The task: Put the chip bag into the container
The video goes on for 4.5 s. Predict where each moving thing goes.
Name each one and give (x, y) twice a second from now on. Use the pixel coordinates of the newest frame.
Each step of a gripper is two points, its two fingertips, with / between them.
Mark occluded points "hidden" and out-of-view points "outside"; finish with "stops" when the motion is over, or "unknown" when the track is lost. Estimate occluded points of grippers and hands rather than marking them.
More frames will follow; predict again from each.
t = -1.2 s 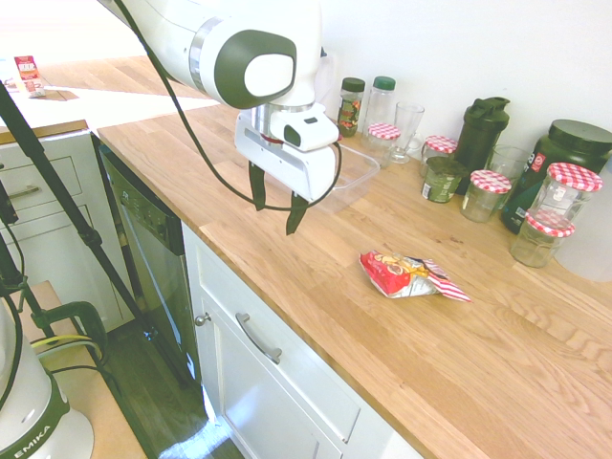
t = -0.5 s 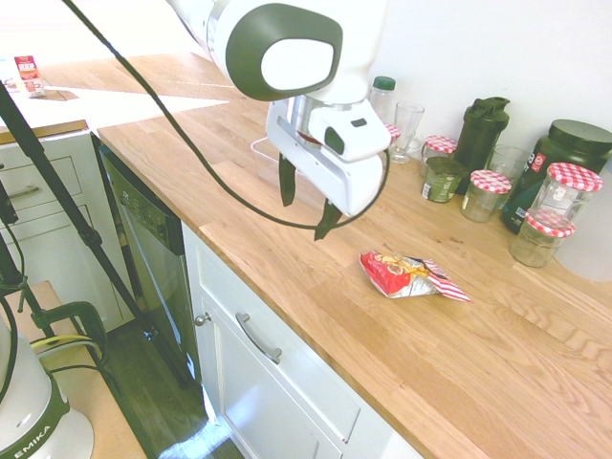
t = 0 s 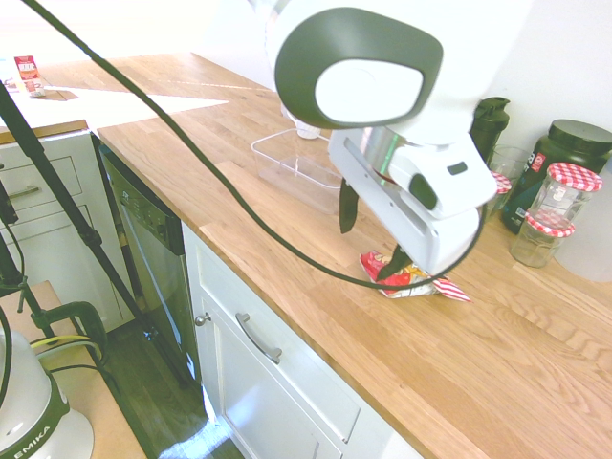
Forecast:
red and white chip bag: (410, 276) (410, 276) (408, 274) (404, 273) (399, 273) (392, 206) (358, 126) (340, 135) (326, 164) (321, 169)
robot gripper: (344, 232)/(378, 280) (375, 253)/(409, 301) (377, 249)/(404, 287) (377, 252)/(393, 275) (380, 262)/(385, 270) (374, 187)/(379, 192) (341, 107)/(346, 109) (325, 118)/(330, 121) (309, 152)/(314, 154) (299, 154)/(309, 157)

